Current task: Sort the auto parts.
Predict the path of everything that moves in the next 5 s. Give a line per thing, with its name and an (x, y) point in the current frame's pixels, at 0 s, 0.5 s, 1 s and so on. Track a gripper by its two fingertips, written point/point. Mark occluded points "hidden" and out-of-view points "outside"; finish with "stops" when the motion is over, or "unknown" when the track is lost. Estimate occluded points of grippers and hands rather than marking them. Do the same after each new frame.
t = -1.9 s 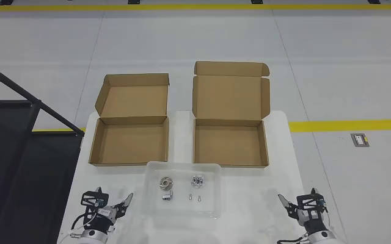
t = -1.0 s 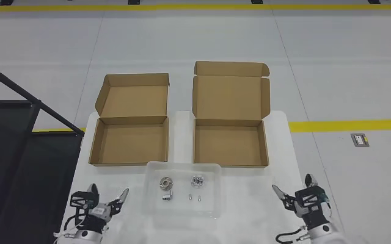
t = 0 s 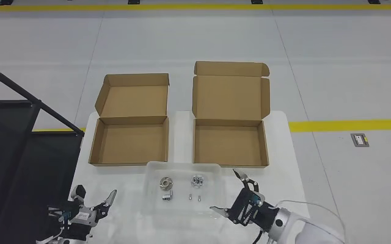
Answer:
round silver perforated part: (197, 181) (197, 181) (197, 181) (197, 181) hidden hidden hidden (198, 152) (203, 145) hidden hidden
robot's right gripper: (210, 211)/(235, 168) (186, 218)/(203, 174) (178, 211)/(195, 173) (181, 205)/(198, 171) (185, 202)/(203, 171) (188, 197)/(204, 172) (191, 189)/(200, 175) (183, 179)/(193, 162) (202, 150)/(216, 134) (205, 149)/(219, 136) (202, 137)/(216, 129)

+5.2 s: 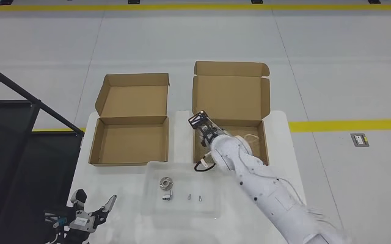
robot's right gripper: (201, 137)/(214, 129) (204, 137)/(217, 130) (204, 139)/(219, 131) (198, 138)/(222, 124) (189, 139)/(218, 120) (184, 175)/(205, 141) (182, 178)/(202, 144) (174, 190)/(200, 161) (173, 198)/(202, 171) (172, 197)/(203, 180) (176, 195)/(197, 189)

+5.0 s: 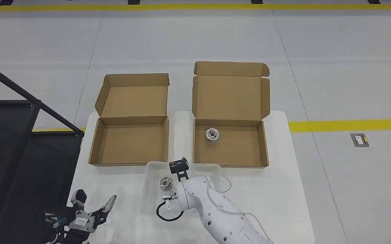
robot's right gripper: (176, 195)/(197, 189) (181, 197)/(196, 194) (185, 196)/(195, 194) (186, 196)/(192, 195) (183, 187)/(183, 186) (193, 158)/(193, 158) (196, 155)/(197, 155) (215, 144)/(216, 144) (226, 146)/(227, 146) (225, 147)/(230, 146) (223, 144)/(230, 143)

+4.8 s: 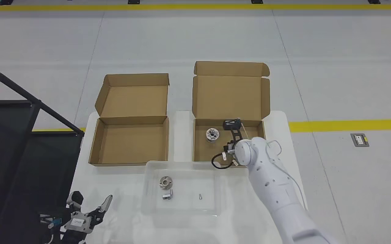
robot's right gripper: (225, 146)/(231, 146) (218, 144)/(225, 142) (194, 177)/(202, 171) (189, 197)/(196, 192) (191, 198)/(199, 194) (194, 199)/(202, 195) (195, 199)/(204, 195) (195, 198)/(204, 195) (200, 195)/(200, 195) (187, 185)/(187, 185) (210, 151)/(210, 151)

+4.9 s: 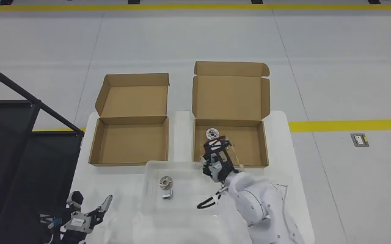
robot's left gripper: (74, 193)/(113, 197) (74, 193)/(113, 197) (74, 193)/(113, 197) (74, 193)/(113, 197) (74, 193)/(113, 197) (74, 193)/(113, 197) (74, 193)/(113, 197) (74, 193)/(113, 197) (74, 193)/(113, 197) (74, 193)/(113, 197) (89, 180)/(127, 197)
robot's right gripper: (202, 158)/(203, 158) (230, 139)/(230, 139) (237, 144)/(237, 144) (236, 146)/(236, 146) (235, 147)/(237, 147) (234, 147)/(240, 146) (233, 144)/(240, 144) (219, 145)/(227, 142) (185, 171)/(201, 156) (180, 181)/(205, 156) (171, 183)/(195, 148)

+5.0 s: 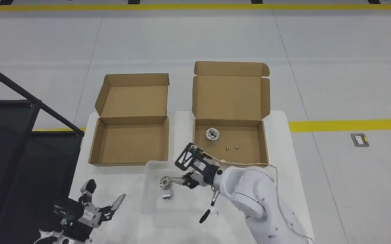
robot's left gripper: (89, 180)/(127, 197) (133, 162)/(154, 202) (148, 163)/(161, 206) (163, 170)/(169, 211) (168, 165)/(167, 204) (172, 169)/(169, 208) (170, 164)/(164, 200) (168, 165)/(163, 194) (169, 170)/(166, 190) (170, 173)/(168, 188) (168, 178)/(165, 191)
robot's right gripper: (171, 183)/(195, 148) (173, 217)/(189, 164) (181, 231)/(196, 173) stops

